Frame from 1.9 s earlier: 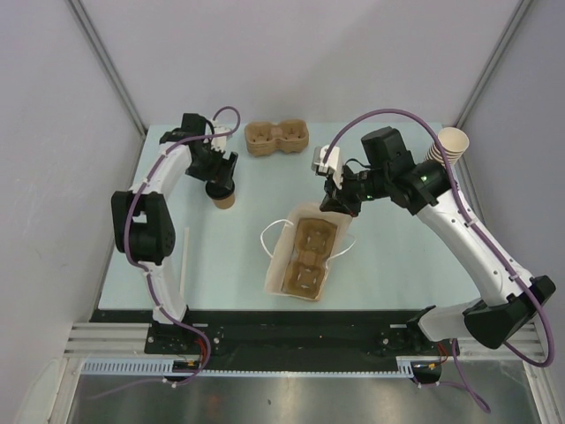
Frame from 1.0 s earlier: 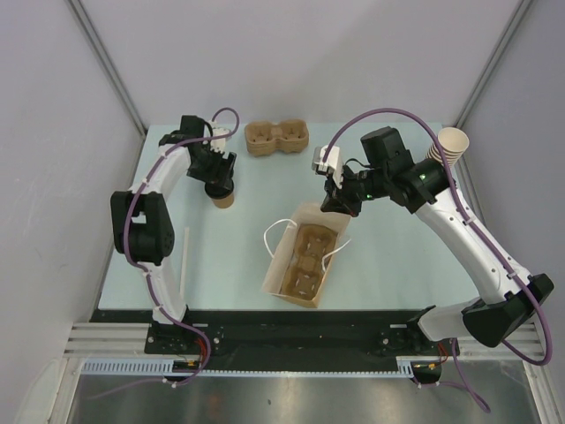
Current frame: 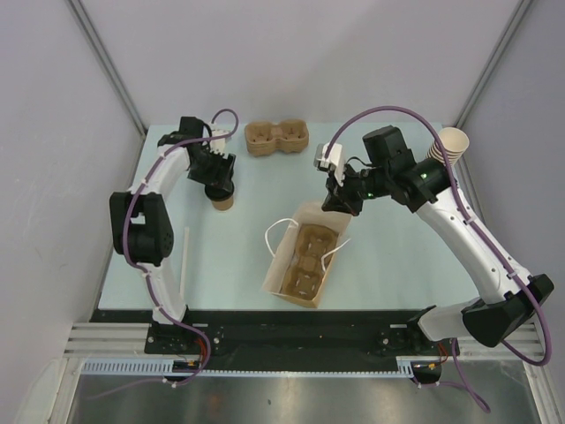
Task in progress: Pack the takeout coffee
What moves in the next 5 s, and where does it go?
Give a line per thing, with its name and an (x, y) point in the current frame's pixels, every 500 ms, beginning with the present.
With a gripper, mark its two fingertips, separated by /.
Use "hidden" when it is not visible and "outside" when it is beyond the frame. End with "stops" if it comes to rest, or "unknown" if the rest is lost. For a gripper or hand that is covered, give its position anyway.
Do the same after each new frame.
brown coffee cup with black lid: (221, 195) (239, 162) (282, 184) (302, 234) hidden hidden hidden hidden hidden hidden hidden
robot's left gripper: (209, 184)/(230, 190) (219, 151)/(239, 164) (263, 151)/(274, 192) (305, 222)/(308, 256) (310, 221)/(308, 255) (301, 230)/(296, 262) (301, 238)/(292, 270) (302, 237)/(293, 269) (298, 224)/(294, 257) (301, 225)/(303, 255) (303, 229)/(308, 259)
robot's right gripper: (323, 207)/(323, 207) (329, 204)/(329, 204) (331, 201)/(331, 201) (330, 199)/(330, 199) (327, 202)/(327, 202) (332, 214)/(332, 214) (334, 234)/(344, 215) (328, 226)/(334, 207) (326, 261)/(326, 256) (334, 266)/(334, 263) (336, 253)/(338, 241)

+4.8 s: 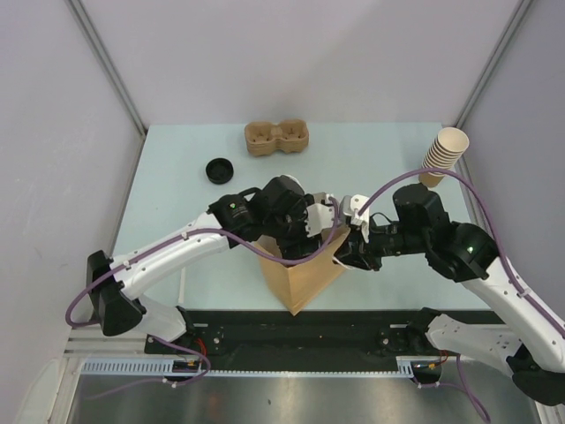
brown paper bag with white handles: (302, 254) (303, 255) (302, 256) (299, 256) (299, 260) (291, 244) (285, 246) (285, 256) (291, 265) (298, 266) (302, 265)
brown pulp cup carrier: hidden hidden hidden hidden hidden (290, 237) (288, 241) (290, 250) (294, 256) hidden hidden
robot's left gripper: (303, 225)/(309, 255) (301, 236)/(302, 266) (305, 245)/(299, 276) (303, 248)/(296, 278) (301, 247)/(295, 277) (288, 225)/(292, 258) (288, 225)/(294, 256) (283, 231)/(287, 262) (287, 245)/(289, 274) (294, 245)/(296, 273) (307, 242)/(309, 271)
robot's right gripper: (333, 260)/(334, 255) (348, 212)/(367, 181) (320, 192)/(330, 166) (303, 214)/(305, 186) (292, 211)/(292, 211) (306, 206)/(306, 206) (305, 210)/(305, 210) (309, 221)/(309, 221) (316, 229)/(316, 229) (317, 244)/(317, 244) (320, 245)/(320, 245)

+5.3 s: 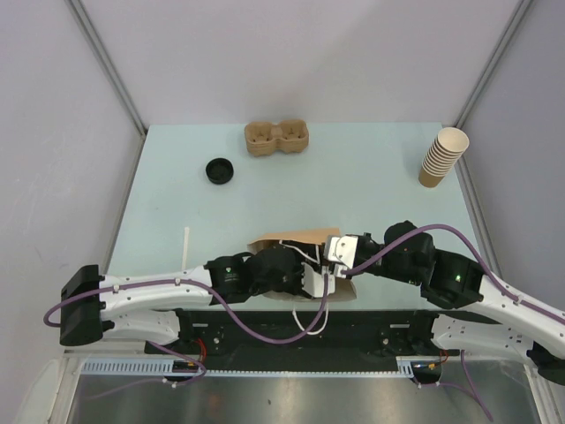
brown paper bag with white handles: (301, 266) (300, 268) (300, 270) (299, 272) stops
robot's left gripper: (307, 243)/(308, 272) (314, 244)/(315, 273) (315, 249)/(316, 278) (316, 252)/(316, 280) (315, 253)/(316, 282) (316, 253)/(317, 282) (316, 253)/(316, 281) (310, 256)/(310, 284) (297, 255)/(295, 284) (298, 253)/(296, 283) (281, 256)/(275, 285)

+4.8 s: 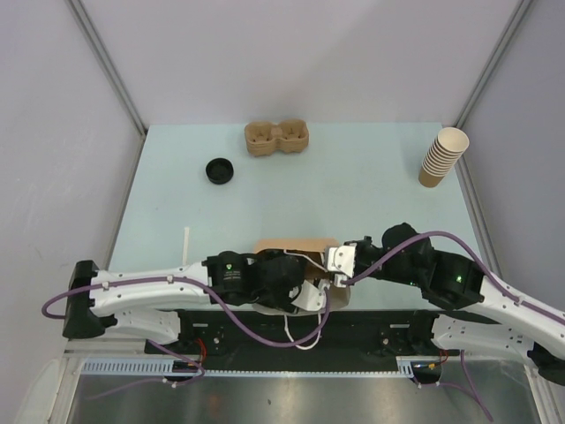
brown paper bag with white handles: (300, 276) (299, 274) (298, 275) (299, 274) (300, 269) (303, 256) (305, 247) stops
robot's left gripper: (283, 257)/(278, 287) (277, 250)/(272, 279) (276, 249)/(272, 277) (279, 248)/(274, 276) (284, 245)/(279, 272) (290, 239)/(285, 266) (293, 238)/(287, 264) (294, 234)/(289, 261) (295, 235)/(289, 267) (299, 228)/(293, 262) (302, 212)/(298, 249)
robot's right gripper: (324, 250)/(324, 250) (322, 250)/(322, 250) (321, 252)/(321, 252) (322, 253)/(322, 253) (323, 249)/(323, 249) (329, 232)/(329, 232) (331, 229)/(331, 229) (331, 224)/(331, 224) (331, 222)/(331, 222) (331, 220)/(331, 220) (333, 218)/(333, 218)

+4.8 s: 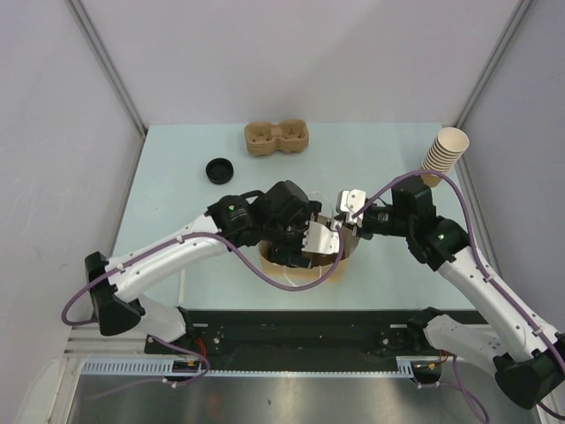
brown coffee cup with black lid: hidden hidden (289, 246) (294, 241) (299, 235) stops
brown paper bag with white handles: (307, 246) (308, 242) (309, 239) (313, 234) (317, 230) stops
white wrapped straw: (184, 265) (184, 265) (184, 265) (184, 265) (184, 265) (188, 229) (193, 191) (212, 155) (252, 151) (275, 169) (275, 169)
robot's left gripper: (302, 219)/(297, 255) (295, 193)/(300, 233) (227, 148)/(257, 167) (159, 243)/(180, 238) (177, 246)/(191, 245) (179, 246)/(188, 245) (193, 242)/(193, 242) (213, 119)/(213, 119) (258, 134)/(258, 134) (272, 148)/(272, 148) (269, 146)/(269, 146)
robot's right gripper: (332, 219)/(332, 219) (333, 217)/(333, 217) (333, 220)/(334, 212) (331, 219)/(343, 188) (332, 210)/(349, 177) (334, 204)/(353, 172) (337, 191)/(361, 160) (340, 167)/(365, 136) (291, 142)/(309, 110) (259, 136)/(267, 117) (255, 131)/(257, 125)

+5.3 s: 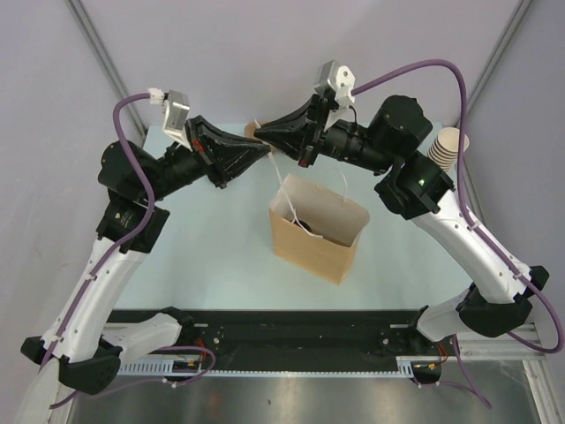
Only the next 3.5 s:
white wrapped straw: (275, 169) (302, 149) (317, 199) (311, 212) (310, 227) stops
robot's left gripper: (269, 144)/(269, 145) (234, 135)/(255, 156) (228, 152)/(251, 171) (223, 163)/(249, 177) (209, 175)/(234, 181) (191, 162)/(219, 171) (199, 211)/(225, 219) unknown
robot's right gripper: (255, 129)/(255, 129) (284, 116)/(284, 116) (298, 172)/(298, 172) (304, 196)/(305, 194) (307, 189)/(320, 170) (382, 158)/(418, 140) (400, 219)/(433, 217) unknown

